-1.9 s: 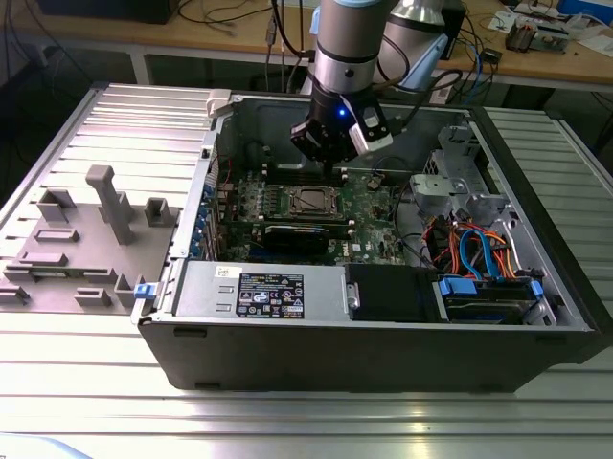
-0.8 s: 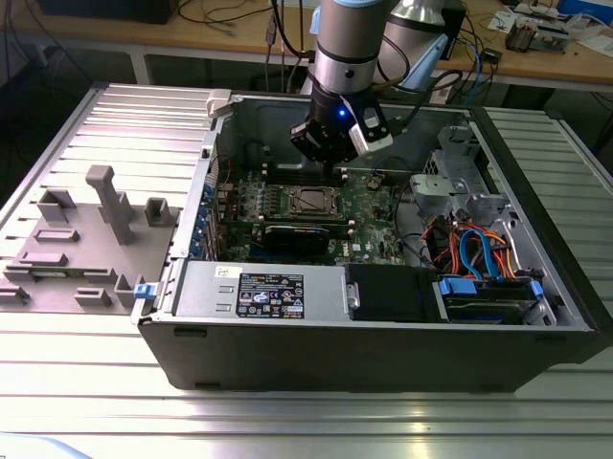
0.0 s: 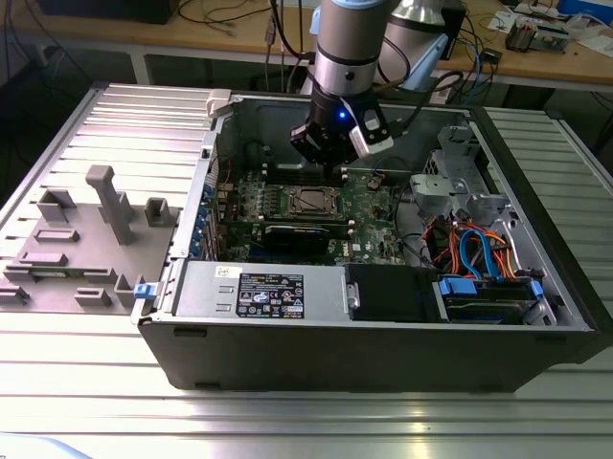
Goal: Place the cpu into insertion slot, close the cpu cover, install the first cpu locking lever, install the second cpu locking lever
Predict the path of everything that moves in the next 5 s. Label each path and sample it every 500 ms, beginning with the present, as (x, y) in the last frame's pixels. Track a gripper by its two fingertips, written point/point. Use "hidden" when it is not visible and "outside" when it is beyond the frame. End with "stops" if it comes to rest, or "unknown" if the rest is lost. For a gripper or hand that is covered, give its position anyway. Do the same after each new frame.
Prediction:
gripper: (327, 178)/(326, 178) (327, 181)/(326, 181) (327, 183)/(327, 183) (327, 188)/(327, 188) (327, 192)/(327, 192) (327, 199)/(327, 199) (322, 201)/(322, 201) (319, 203)/(319, 203) (309, 207)/(309, 207) (302, 207)/(302, 207) (299, 210)/(299, 210)

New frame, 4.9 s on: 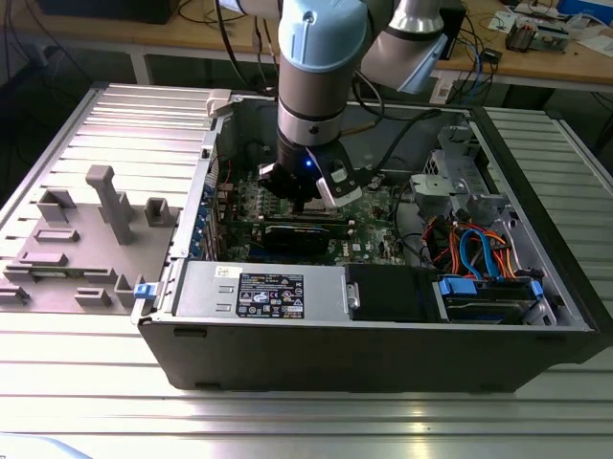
gripper: (299, 209)/(299, 209) (299, 211)/(298, 211) (299, 211)/(298, 211) (298, 209)/(297, 209) (296, 212)/(295, 212) (294, 214)/(294, 214) (293, 215)/(293, 215) (290, 215)/(290, 214) stops

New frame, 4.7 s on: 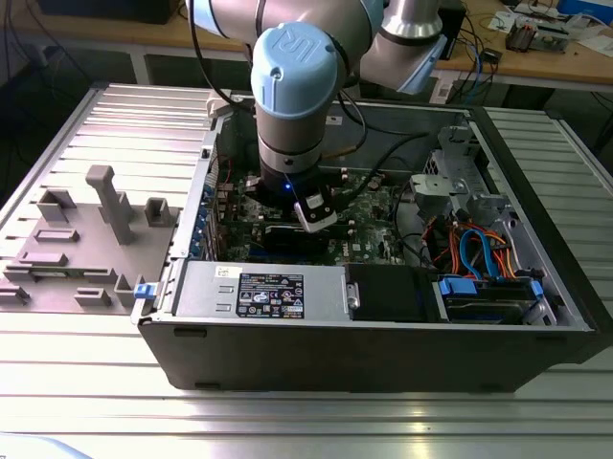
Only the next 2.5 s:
gripper: (288, 215)/(288, 215) (287, 213)/(287, 213) (286, 212)/(286, 212) (285, 209)/(285, 209) (286, 199)/(285, 199) (286, 199)/(285, 199)

